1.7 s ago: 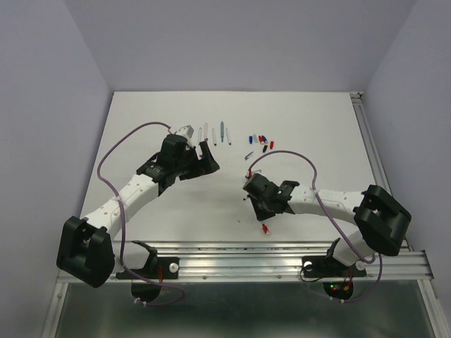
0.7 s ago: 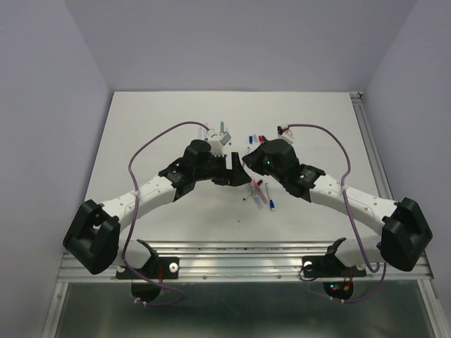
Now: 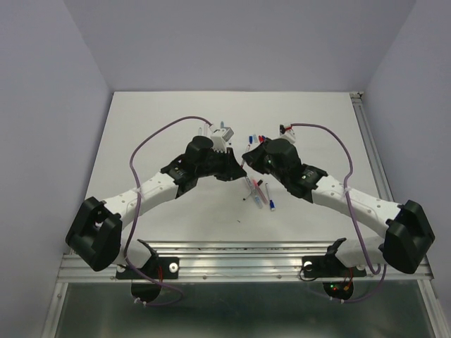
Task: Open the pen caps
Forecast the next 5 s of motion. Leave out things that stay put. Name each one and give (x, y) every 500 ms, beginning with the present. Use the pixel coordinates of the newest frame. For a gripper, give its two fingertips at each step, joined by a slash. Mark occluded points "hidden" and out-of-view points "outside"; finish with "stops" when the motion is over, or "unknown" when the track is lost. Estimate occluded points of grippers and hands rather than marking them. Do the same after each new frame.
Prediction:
white marker with red tip: (246, 156) (247, 156) (242, 154) (300, 113) (305, 141) (309, 150) (307, 154) (300, 157) (283, 158) (237, 151) (219, 149)
red marker cap: hidden hidden hidden (236, 196) hidden hidden hidden hidden (253, 148) stops
robot's left gripper: (244, 172)/(246, 173) (245, 172)/(247, 172) (242, 168)/(244, 169) (237, 202)/(239, 203) (242, 145)/(245, 144) (246, 147)/(249, 147) (249, 148)/(256, 148) (249, 147)/(263, 148) (220, 140)/(242, 138) (192, 169)/(214, 163) (193, 168)/(214, 163)
robot's right gripper: (244, 154)/(245, 155) (240, 151)/(241, 152) (236, 145)/(237, 146) (307, 100)/(309, 101) (302, 133)/(304, 134) (306, 139)/(308, 139) (310, 142)/(311, 142) (306, 144)/(308, 144) (267, 153)/(268, 153) (226, 148)/(228, 148) (222, 150)/(224, 150)

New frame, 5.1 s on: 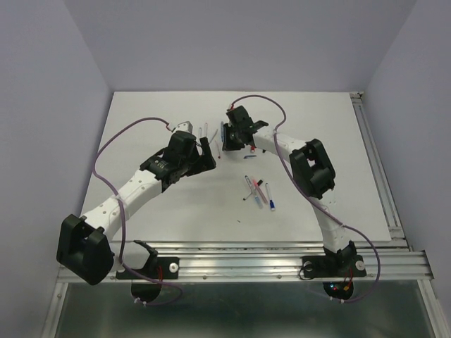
white marker with blue tip: (268, 192) (268, 192) (268, 192) (268, 192) (270, 192) (275, 187) (269, 166) (264, 159) (264, 157) (264, 148) (294, 120)
blue marker cap: (272, 205) (272, 205) (272, 205) (272, 205) (273, 204) (275, 201) (266, 182) hidden hidden hidden hidden
robot's left gripper: (193, 168)/(214, 163) (192, 168)/(214, 162) (196, 169)/(218, 164) (197, 170)/(218, 165) (198, 171)/(219, 166) (205, 171)/(226, 168) (248, 174)/(265, 180) (260, 177)/(260, 177) (259, 174)/(260, 175) (258, 170)/(260, 170) (249, 191)/(251, 191)
robot's right gripper: (222, 150)/(225, 150) (227, 154)/(241, 152) (256, 176)/(279, 176) (265, 183)/(279, 184) (267, 186)/(272, 186) (276, 181)/(277, 181) (269, 158)/(270, 159) (264, 153)/(265, 154) (258, 153)/(262, 156) (264, 140)/(265, 141) (295, 113)/(296, 114)

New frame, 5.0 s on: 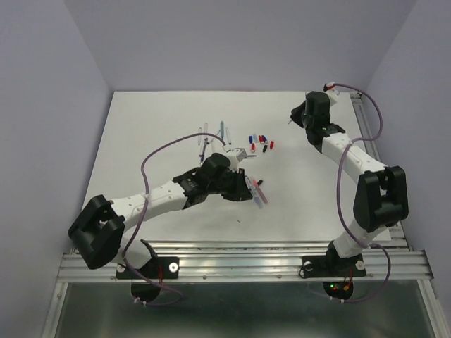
white marker with blue tip: (294, 118) (297, 147) (297, 152) (288, 154) (271, 158) (236, 150) (222, 151) (220, 153) (219, 153) hidden hidden
robot's left gripper: (250, 194)/(251, 195) (247, 146)/(249, 146) (243, 148)/(245, 149) (241, 149)/(249, 149) (221, 130)/(242, 129) (188, 172)/(211, 167) (186, 172)/(208, 166) (189, 174)/(210, 168) (210, 176)/(231, 172) (238, 179)/(253, 177) (242, 184)/(253, 182)
robot's right gripper: (295, 111)/(296, 112) (296, 139)/(297, 140) (295, 144)/(296, 145) (295, 145)/(296, 145) (276, 150)/(277, 151) (223, 146)/(224, 146) (218, 149)/(222, 148) (216, 142)/(229, 141) (258, 134)/(281, 141) (280, 141)/(301, 152) (285, 144)/(307, 154)

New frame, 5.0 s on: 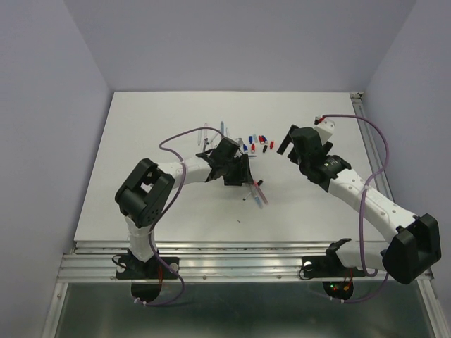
light blue highlighter pen: (252, 190) (253, 192) (246, 191) (247, 184) (243, 166) (238, 158) (237, 158) (229, 138) (218, 127) (219, 134) (227, 140)
translucent light blue cap: (259, 204) (261, 204) (245, 205) (247, 199) (247, 182) hidden (243, 173) (235, 151) (225, 140) (225, 148) (232, 154)
robot's left gripper: (242, 184)/(254, 182) (245, 185)/(252, 184) (248, 185)/(250, 185) (249, 176)/(251, 176) (239, 153)/(241, 152) (235, 149)/(237, 148) (235, 150)/(237, 149) (238, 146)/(240, 145) (209, 106)/(210, 104) (221, 131)/(223, 130) (225, 133)/(226, 132)
robot's right gripper: (285, 144)/(307, 154) (285, 145)/(308, 155) (284, 145)/(307, 155) (275, 152)/(298, 158) (245, 169)/(258, 166) (239, 176)/(245, 175) (239, 177)/(241, 177) (242, 181)/(243, 181) (242, 212)/(242, 212) (223, 166)/(236, 162) (225, 164)/(228, 162)

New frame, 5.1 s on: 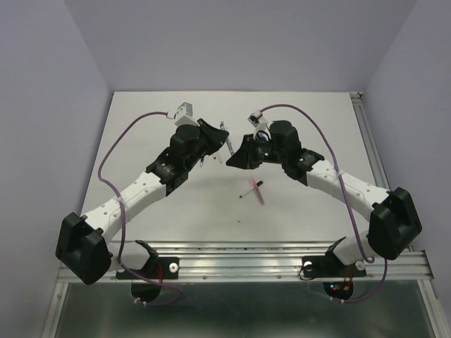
light blue highlighter pen: (228, 142) (214, 125) (199, 109) (203, 119) (230, 146) (232, 143) (231, 143) (232, 141) (233, 140) (199, 110) (176, 96)
translucent light blue cap: (233, 156) (220, 138) (207, 120) (211, 131) (234, 161) (235, 158) (234, 158) hidden hidden hidden (236, 195)
robot's left gripper: (225, 133)/(226, 132) (232, 137)/(233, 136) (191, 98)/(192, 97) (193, 110)/(195, 109) (228, 131)/(230, 130) (231, 133)/(233, 133) (227, 137)/(239, 135) (234, 139)/(236, 139) (236, 129)/(238, 128) (205, 87)/(207, 85) (180, 85)/(182, 84)
robot's right gripper: (225, 163)/(227, 163) (232, 171)/(234, 170) (229, 211)/(229, 211) (231, 202)/(234, 200) (221, 173)/(237, 163) (221, 167)/(229, 162) (226, 162)/(228, 162) (224, 164)/(225, 163) (229, 157)/(231, 157) (220, 197)/(221, 196) (233, 206)/(234, 205)

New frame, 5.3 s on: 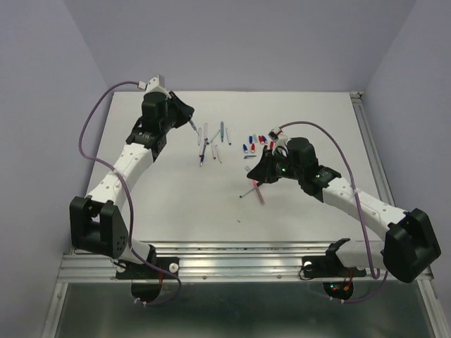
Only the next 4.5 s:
light blue highlighter pen: (191, 123) (208, 144) (211, 151) (209, 153) (209, 152) (213, 155) stops
translucent light blue cap: (249, 170) (260, 161) (267, 148) hidden (267, 155) (268, 156) hidden (268, 156) hidden hidden
robot's left gripper: (191, 110)/(193, 109) (216, 134)/(219, 134) (214, 143)/(216, 143) (212, 148)/(214, 148) (209, 148)/(212, 148) (207, 151)/(218, 149) (210, 142)/(230, 141) (205, 159)/(225, 156) stops
robot's right gripper: (246, 175)/(247, 175) (258, 165)/(260, 165) (266, 151)/(268, 150) (265, 155)/(267, 155) (264, 156)/(268, 156) (262, 150)/(273, 151) (256, 173)/(275, 169) (252, 197)/(267, 191) (252, 197)/(259, 194) (254, 196)/(256, 195)

